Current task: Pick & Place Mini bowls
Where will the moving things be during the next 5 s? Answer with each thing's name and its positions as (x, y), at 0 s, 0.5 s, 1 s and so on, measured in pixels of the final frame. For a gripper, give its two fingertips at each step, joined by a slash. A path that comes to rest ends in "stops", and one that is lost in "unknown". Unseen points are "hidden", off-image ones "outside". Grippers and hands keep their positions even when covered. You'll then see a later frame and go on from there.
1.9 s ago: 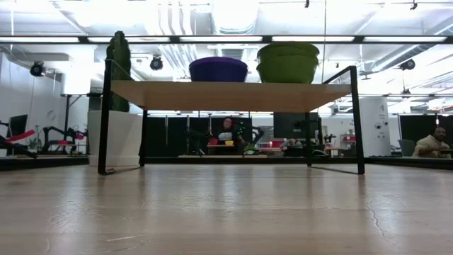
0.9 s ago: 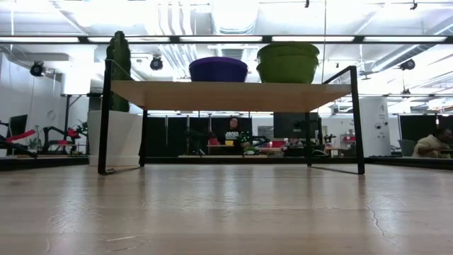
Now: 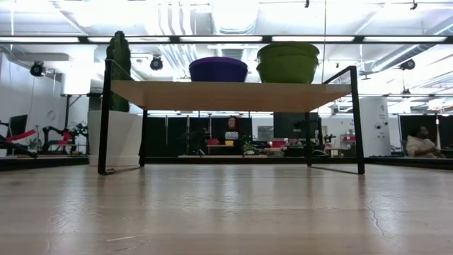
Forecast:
purple mini bowl: hidden (10, 80) (138, 1) (198, 10) (213, 27) (218, 40) (216, 56) (217, 61) (217, 65) (217, 67) (217, 69)
robot's left gripper: outside outside outside outside (215, 12)/(215, 12) (217, 31)/(217, 31) (213, 45)/(213, 45) (215, 47)/(215, 46) (211, 52)/(210, 51) (202, 50)/(201, 49) (191, 18)/(191, 18)

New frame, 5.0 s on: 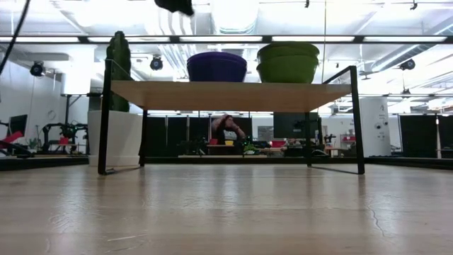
robot's left gripper: (191, 18)/(191, 18) outside outside outside (70, 23)/(70, 23) (71, 40)/(71, 40) (92, 39)/(92, 39) (92, 42)/(92, 42) (93, 46)/(93, 46) stops
robot's right gripper: outside outside outside outside (405, 27)/(405, 27) (391, 46)/(391, 46) stops

